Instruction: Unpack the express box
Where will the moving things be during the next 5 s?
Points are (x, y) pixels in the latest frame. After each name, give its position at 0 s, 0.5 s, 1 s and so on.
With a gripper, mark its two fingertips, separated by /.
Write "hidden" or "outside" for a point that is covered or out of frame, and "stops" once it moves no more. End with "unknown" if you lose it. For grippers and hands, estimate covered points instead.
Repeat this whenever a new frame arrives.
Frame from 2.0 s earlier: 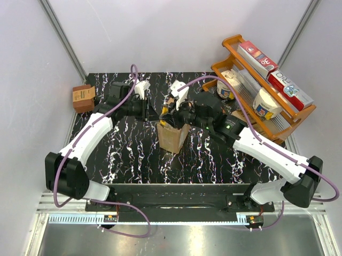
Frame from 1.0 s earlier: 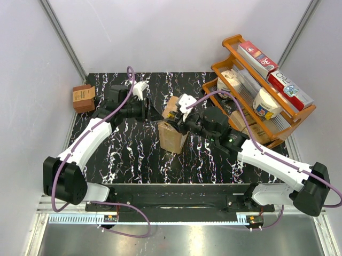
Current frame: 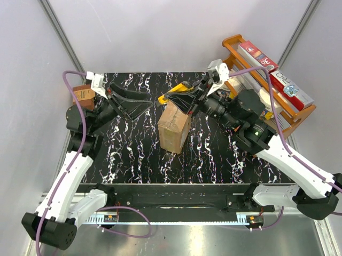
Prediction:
yellow utility knife: (175, 93) (174, 96) (176, 92) (179, 100) (178, 107) (177, 106) (174, 106) (173, 107) (172, 109) (172, 110) (174, 115)
robot's left gripper: (147, 93)/(152, 101) (159, 96)/(154, 105) (160, 102)/(160, 102) (165, 106)/(164, 106) (165, 113)/(165, 113) (163, 112)/(163, 113) (160, 112)/(160, 112) (158, 111)/(158, 112) (158, 113)/(158, 114) (159, 114)/(159, 114) (159, 99)/(157, 111)
robot's right gripper: (166, 93)/(167, 91) (164, 96)/(165, 94) (162, 96)/(164, 93) (169, 110)/(178, 96) (168, 110)/(171, 105) (165, 114)/(171, 106) (164, 115)/(171, 107) (167, 116)/(172, 105) (165, 113)/(168, 108) stops

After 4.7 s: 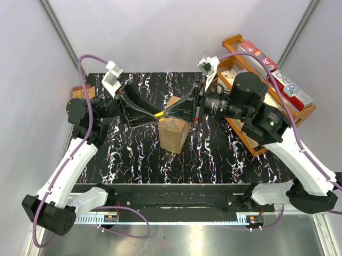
taped cardboard box: (175, 125) (175, 125) (175, 125) (175, 125) (175, 125) (177, 125) (179, 126) (180, 127) stops
yellow utility knife: (173, 110) (176, 119) (176, 119) (176, 119) (175, 121) (176, 122) (178, 123) (180, 125) (182, 126) (185, 127) (188, 129)
robot's left gripper: (161, 110)/(158, 117) (150, 98)/(158, 102) (153, 119)/(159, 118) (154, 121)/(162, 120) (157, 121)/(163, 120) (163, 119)/(163, 119) (164, 119)/(164, 119) (165, 120)/(165, 120) (166, 121)/(166, 121) stops
robot's right gripper: (165, 111)/(165, 111) (172, 115)/(173, 114) (173, 122)/(174, 120) (172, 118)/(173, 117) (170, 122)/(171, 121) (171, 122)/(172, 121) (174, 124)/(175, 122) (176, 125)/(176, 124) (178, 126)/(179, 125) (182, 128)/(183, 127) (184, 130)/(185, 129)

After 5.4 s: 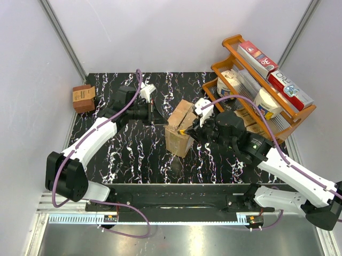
yellow utility knife: (191, 130) (194, 132) (202, 134) (205, 123) (206, 109) (204, 104) (206, 107) (213, 105) (213, 106) (209, 106) (206, 97)
robot's left gripper: (167, 122)/(167, 122) (167, 122)/(167, 122) (166, 121)/(168, 121) (162, 115)/(171, 116) (150, 118)/(155, 119) (161, 134)/(165, 134) (160, 114)/(166, 114) (155, 112)/(161, 112) (177, 139)/(182, 144) (168, 133)/(173, 134) (155, 129)/(160, 130)
robot's right gripper: (187, 131)/(188, 130) (190, 131)/(191, 130) (198, 134)/(199, 133) (203, 117)/(205, 116) (211, 99)/(213, 98) (200, 104)/(201, 104) (197, 111)/(198, 111) (208, 105)/(210, 105) (212, 106)/(214, 106) (205, 116)/(206, 115) (210, 99)/(211, 99)

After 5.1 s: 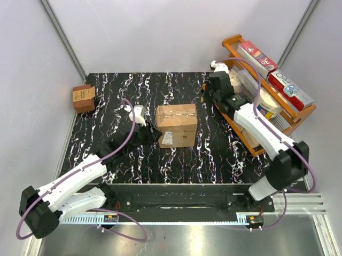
taped cardboard box: (177, 126) (177, 126) (175, 129) (169, 126) stops
yellow utility knife: (205, 95) (197, 100) (198, 114) (195, 114) (196, 108) (172, 120) (168, 126) (168, 125) (168, 125) (170, 126) (176, 127)
robot's left gripper: (156, 132)/(162, 132) (157, 132)/(162, 132) (155, 121)/(160, 120) (147, 113)/(154, 111) (141, 112)/(150, 110) (152, 122)/(156, 121) (152, 127)/(157, 126) stops
robot's right gripper: (205, 95)/(207, 95) (192, 101)/(194, 101) (194, 114)/(195, 114) (192, 116)/(193, 116) (193, 105)/(194, 105) (168, 121)/(168, 120) (166, 127)/(166, 126) (164, 125)/(165, 123) (164, 126)/(165, 125) (167, 127)/(168, 126) (173, 128)/(174, 127)

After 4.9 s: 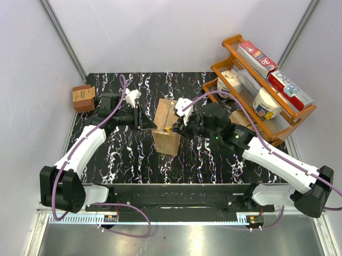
taped cardboard box: (167, 127) (169, 127) (171, 127) (173, 127) stops
yellow utility knife: (175, 127) (182, 130) (179, 125) (172, 124) (171, 125) (175, 126) (179, 128) (183, 129) (188, 123) (174, 124) (172, 124)
robot's right gripper: (172, 128)/(173, 126) (179, 131)/(180, 130) (177, 126)/(178, 125) (168, 124)/(169, 123) (167, 126)/(168, 124) (171, 127)/(172, 125) (177, 129)/(177, 128) (181, 131)/(181, 129) (185, 122)/(186, 121) (169, 125)/(170, 124) (168, 126)/(169, 124)

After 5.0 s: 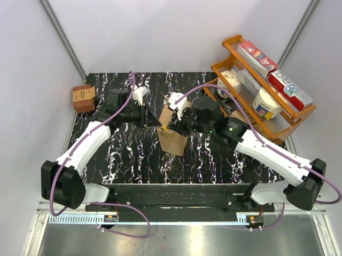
taped cardboard box: (174, 126) (174, 126) (174, 126) (174, 126) (174, 126) (174, 127) (175, 127) (174, 127) (171, 126) (166, 124) (166, 124)
yellow utility knife: (172, 124) (171, 123) (173, 124) (176, 125) (182, 123) (191, 117) hidden hidden (189, 111) (185, 99) (178, 109)
robot's left gripper: (158, 124)/(160, 124) (158, 124)/(160, 124) (159, 124)/(161, 124) (158, 125)/(160, 125) (158, 125)/(160, 125) (155, 122)/(160, 123) (149, 116)/(160, 119) (146, 120)/(158, 123) (156, 130)/(162, 131) (154, 128)/(163, 128) (151, 127)/(162, 123)
robot's right gripper: (168, 125)/(169, 124) (168, 124)/(168, 122) (170, 125)/(171, 124) (175, 127)/(175, 126) (179, 127)/(180, 126) (193, 110)/(194, 109) (213, 108)/(214, 108) (207, 115)/(208, 115) (186, 112)/(188, 112) (182, 97)/(184, 97) (171, 111)/(172, 110)

